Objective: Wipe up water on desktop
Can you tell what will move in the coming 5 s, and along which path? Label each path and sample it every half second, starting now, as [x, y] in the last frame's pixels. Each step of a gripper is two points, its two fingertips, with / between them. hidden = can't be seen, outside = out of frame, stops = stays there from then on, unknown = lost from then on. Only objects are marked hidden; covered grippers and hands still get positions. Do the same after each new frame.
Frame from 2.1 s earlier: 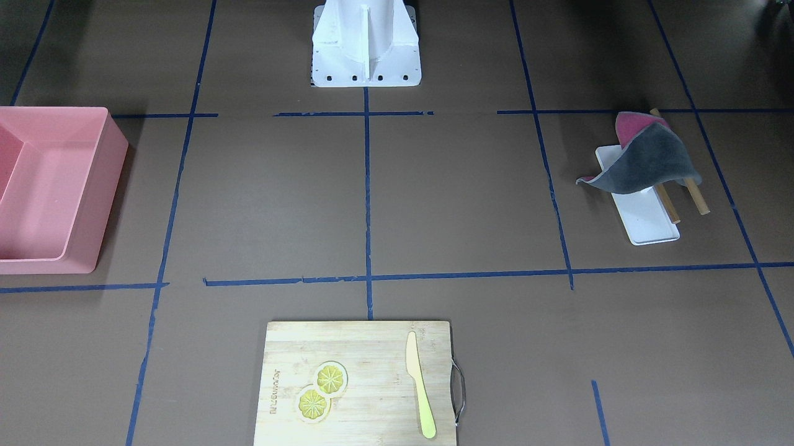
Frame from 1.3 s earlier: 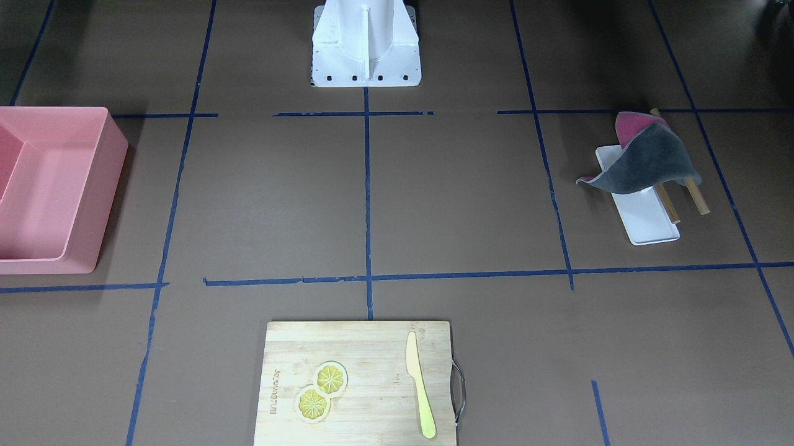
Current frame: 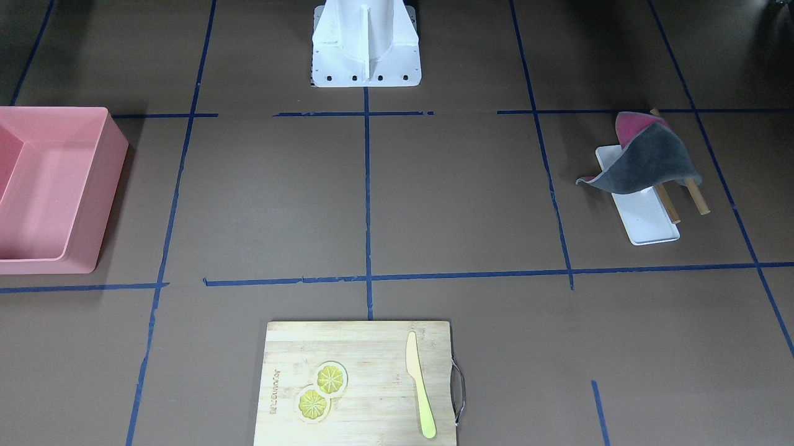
grey and pink cloth: [644, 157] [644, 157] [644, 157] [644, 157] [644, 157] [644, 157] [644, 157] [644, 157] [644, 157] [655, 154] [670, 149]
robot's left gripper: outside [786, 135]/[750, 132] [726, 136]/[694, 136] [708, 145]/[676, 145] [699, 150]/[670, 149] [696, 151]/[671, 151] [695, 152]/[671, 153] [689, 153]/[667, 153] [682, 153]/[672, 153] [681, 150]/[676, 150] [694, 144]/[692, 144]

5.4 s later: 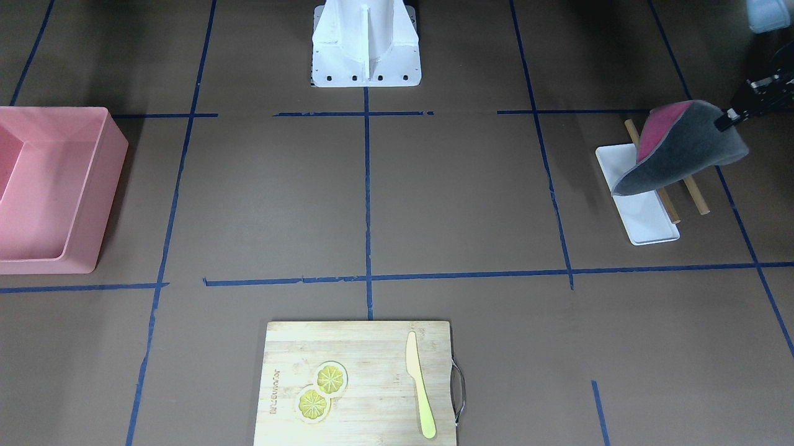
grey and pink cloth: [681, 146] [655, 145] [628, 143] [565, 154] [487, 169] [434, 178] [408, 179] [382, 180] [365, 162] [352, 147] [353, 146]
robot's left gripper: [719, 128]/[718, 128] [720, 116]/[719, 116] [677, 121]/[676, 121] [570, 135]/[569, 136] [492, 156]/[491, 157] [431, 168]/[431, 169] [415, 179]/[415, 180] [390, 164]/[390, 165] [368, 142]/[367, 143] [355, 128]/[354, 129] [355, 127]/[354, 128]
robot's right gripper: outside [50, 175]/outside [129, 174]/[79, 192] [229, 168]/[176, 193] [288, 162]/[236, 185] [329, 149]/[280, 170] [347, 135]/[303, 154] [360, 124]/[319, 143] [365, 122]/[323, 141] stops

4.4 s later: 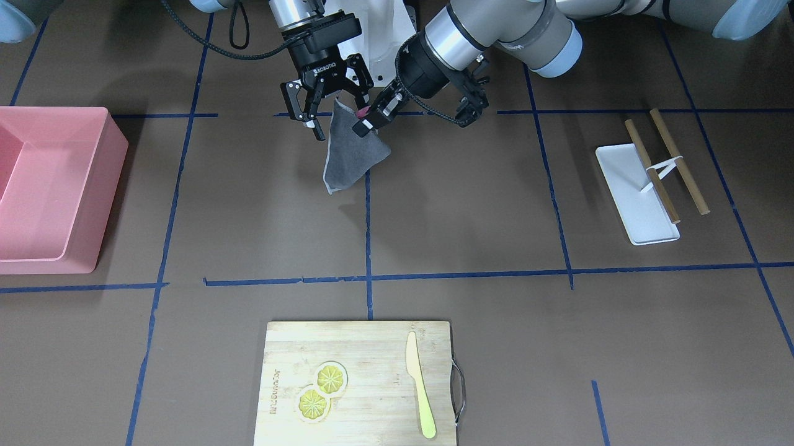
grey and pink cloth: [352, 147] [353, 146] [353, 145] [354, 145] [354, 144] [355, 144] [353, 144] [340, 145] [302, 151] [264, 160] [231, 181]
robot's left gripper: [356, 130]/[356, 130] [354, 127]/[354, 128] [355, 128]/[355, 129] [356, 128]/[355, 129] [360, 122]/[352, 133] [370, 113]/[354, 136] [393, 120]/[379, 146] [489, 134]/[476, 160] [600, 160]/[583, 168] [690, 176]/[666, 179] [779, 175]/[746, 177]
robot's right gripper: [365, 121]/[324, 141] [365, 123]/[326, 142] [356, 134]/[340, 141] [350, 136]/[348, 138] [350, 136]/[348, 137] [350, 136]/[348, 137] [348, 137]/[346, 138] [341, 138]/[339, 139] [316, 145]/[313, 146] [248, 152]/[245, 152] [196, 160]/[193, 160]

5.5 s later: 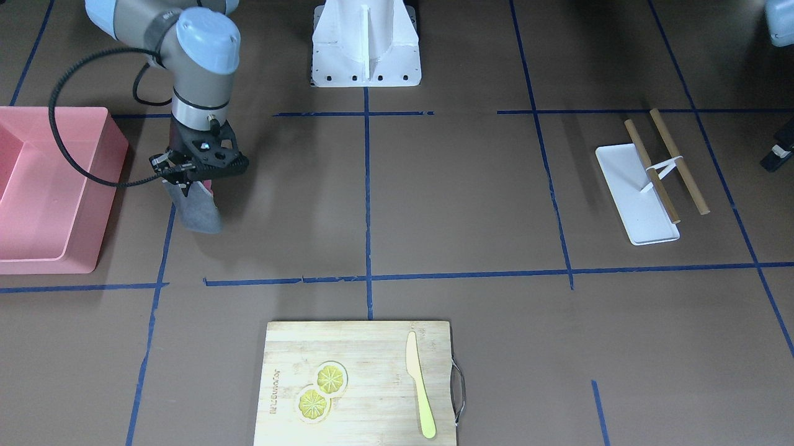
grey and pink cloth: [196, 203] [228, 186] [260, 169] [272, 177] [283, 187] [255, 206] [226, 226] [232, 217] [274, 178] [297, 160] [289, 172]
robot's left gripper: outside/[767, 168] outside/[768, 168] outside/[768, 168] outside/[768, 168] outside/[768, 166] outside/[774, 163] outside/[780, 156] outside/[786, 155] outside/[793, 157] stops
robot's right gripper: [189, 193]/[186, 194] [226, 192]/[223, 193] [273, 159]/[270, 160] [304, 151]/[301, 151] [277, 186]/[275, 187] [237, 224]/[234, 224] [205, 246]/[202, 246] [233, 227]/[230, 228] [284, 180]/[282, 180] [318, 151]/[316, 152] [301, 175]/[299, 175]

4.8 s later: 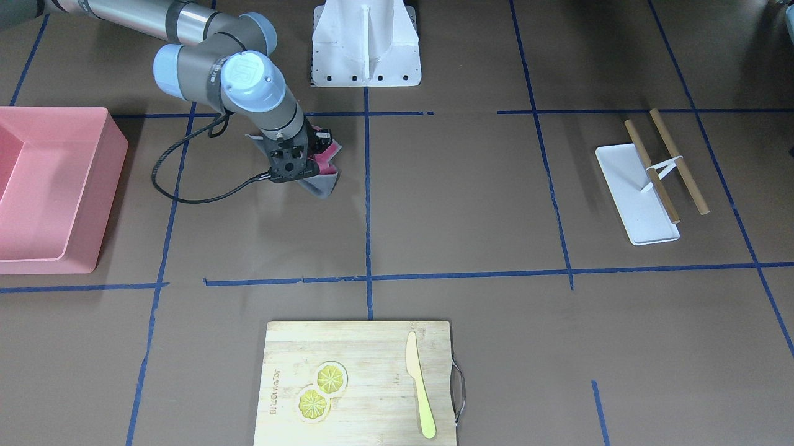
grey and pink cloth: [301, 161] [268, 190] [233, 217] [156, 188] [82, 160] hidden hidden [31, 212] stops
robot's left gripper: outside outside outside/[793, 155] outside/[792, 152] outside outside stops
robot's right gripper: [313, 161]/[310, 161] [273, 198]/[271, 198] [225, 210]/[223, 210] [153, 171]/[150, 171] [72, 150]/[69, 150] outside outside outside outside outside outside

